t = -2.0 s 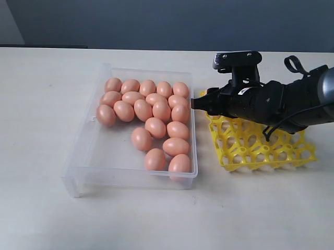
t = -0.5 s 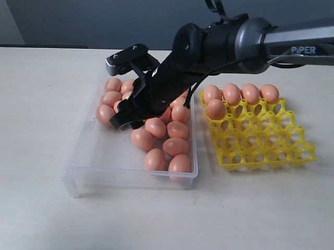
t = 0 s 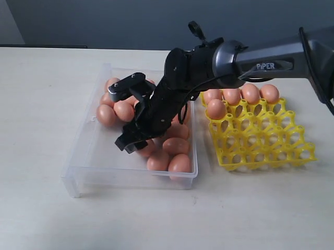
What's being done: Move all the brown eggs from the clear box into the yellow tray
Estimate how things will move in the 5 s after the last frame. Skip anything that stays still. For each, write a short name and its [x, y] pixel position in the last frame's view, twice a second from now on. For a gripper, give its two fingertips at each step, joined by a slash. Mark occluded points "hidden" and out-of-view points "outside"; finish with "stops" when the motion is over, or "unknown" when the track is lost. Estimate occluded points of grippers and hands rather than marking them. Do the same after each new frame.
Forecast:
brown egg: [145, 146] hidden hidden hidden [236, 106] stops
robot's right gripper: [127, 149]/[145, 136] [117, 111]/[135, 101] [229, 76]/[250, 74] [227, 93]/[248, 92] [226, 96]/[247, 95] [212, 96]/[238, 94] [142, 95]/[165, 85] [142, 130]/[162, 119] [146, 136]/[162, 127] [152, 91]/[172, 85] [247, 79]/[270, 79]

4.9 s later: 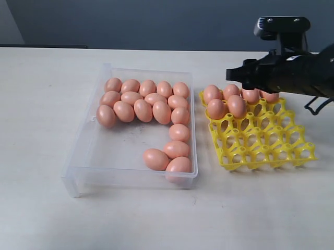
brown egg: [156, 159] [156, 159] [156, 159] [156, 159] [156, 159] [159, 161] [157, 157] [177, 123] [232, 82] hidden hidden
robot's right gripper: [237, 77]/[260, 76] [247, 91]/[269, 91] [247, 95]/[269, 95] [246, 96]/[269, 95] [159, 104]/[178, 97] [147, 158]/[162, 146] [149, 168]/[163, 157] [136, 121]/[153, 113] [248, 76]/[269, 77] [266, 89]/[288, 91] [265, 101]/[286, 103]

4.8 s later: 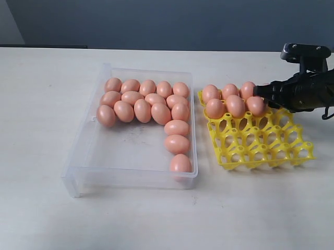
brown egg: [214, 108] [209, 106] [206, 105] stops
brown egg: [235, 106] [229, 104] [227, 104] [227, 104] [227, 104] [229, 104] [229, 104] [229, 104] hidden hidden hidden
brown egg: [256, 106] [250, 105] [248, 104] [248, 104] [248, 104] [249, 104] [249, 104] [249, 104] hidden hidden hidden
brown egg: [161, 114] [161, 114] [161, 114] [161, 114] [162, 115] [164, 119] hidden hidden hidden [212, 119] [212, 119]
brown egg: [177, 128] [177, 128] [177, 128] [177, 128] [175, 130] [169, 136] [170, 133] [169, 129] stops
brown egg: [177, 144] [177, 144] [177, 144] [177, 144] [175, 146] [168, 153] [169, 150] [171, 145] [172, 142] stops
brown egg: [180, 113] [180, 113] [180, 113] [180, 113] [180, 115] [180, 123] [175, 119] [171, 115] stops
yellow egg tray: [254, 130] [247, 128] stops
robot's right gripper: [265, 100]/[286, 101] [261, 104]/[285, 105] [243, 79]/[270, 81] [150, 95]/[172, 88] [149, 115]/[169, 108] [153, 122]/[169, 116] [156, 75]/[176, 70] [203, 101]/[226, 96] [205, 111]/[227, 106] [203, 114]/[227, 108] [177, 95]/[201, 90]

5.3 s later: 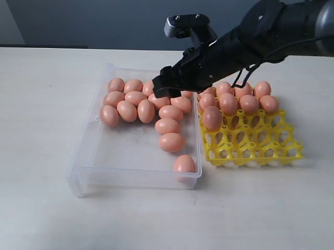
brown egg: [168, 127] [168, 129] [167, 133] [167, 133] hidden hidden hidden [234, 117] stops
brown egg: [172, 142] [173, 145] [174, 149] [174, 146] [172, 138] [170, 130] stops
robot's right gripper: [155, 94]/[178, 88] [150, 120]/[169, 113] [155, 135]/[172, 126] [150, 125]/[166, 119] [196, 93]/[217, 88] [220, 103]/[243, 101] [222, 103]/[245, 101] [219, 103]/[248, 100] [192, 99]/[219, 95] [158, 109]/[178, 100] [159, 130]/[176, 120]

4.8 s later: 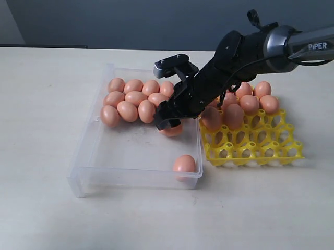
brown egg: [208, 103] hidden hidden [208, 103] [208, 103] [208, 103] [208, 103] hidden hidden [215, 105] [215, 105]
brown egg: [229, 104] [229, 104] [229, 104] [229, 104] [229, 104] [229, 104] [229, 104] [229, 104] [232, 104] [234, 105] [235, 105]
brown egg: [249, 104] [249, 104] [249, 104] [249, 104] [249, 104] hidden [249, 104] [250, 104] [252, 105] [255, 105] [256, 105]
brown egg: [269, 104] [269, 104] [269, 104] [269, 104] hidden hidden [269, 104] [270, 104] [273, 104] [275, 105] [276, 105]
brown egg: [211, 119] [211, 119] [211, 119] [211, 119] [211, 119] [210, 119] [210, 119] [211, 120] [215, 121] [219, 122] [220, 122]
brown egg: [234, 117] [234, 117] [234, 117] [234, 117] [233, 117] [233, 118] [233, 118] [234, 118] [237, 119] [240, 120] [241, 120]
brown egg: [170, 127] [168, 133] [165, 134] hidden hidden [255, 118] [255, 118] [256, 118] [259, 118] [262, 119] [262, 119]
brown egg: hidden [167, 114] [167, 114] [167, 114] [167, 114] [167, 114] [167, 114] [165, 113] [164, 105] [163, 97] hidden
yellow egg tray: [246, 127] [246, 127] [246, 127] [246, 127] [246, 127] [246, 127] [246, 127] [247, 127] [250, 128] [253, 129] [254, 129]
robot's right gripper: [158, 127]/[176, 117] [160, 136]/[176, 125] [149, 99]/[167, 92] [244, 98]/[266, 96] [243, 108]/[267, 106] [227, 100]/[255, 98] [153, 84]/[177, 84] [152, 107]/[175, 111] [151, 118]/[174, 122] [151, 116]/[169, 118] [201, 60]/[223, 62]

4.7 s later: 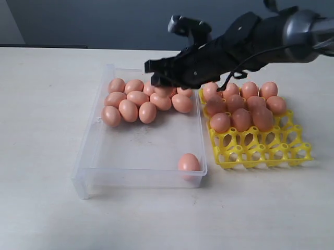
brown egg: [164, 88] hidden hidden hidden [284, 118] stops
brown egg: [148, 113] [148, 113] [148, 113] [148, 113] [148, 113] [148, 113] [148, 113] [148, 115] [162, 110] [186, 101] [201, 96]
robot's right gripper: [154, 82]/[173, 84] [247, 77]/[269, 81] [277, 98]/[301, 102] [280, 96]/[305, 99] [279, 97]/[304, 100] [227, 103]/[250, 103] [158, 113]/[178, 106] [132, 110]/[155, 105] [135, 118]/[151, 114] [132, 71]/[151, 68] [209, 95]/[232, 92]

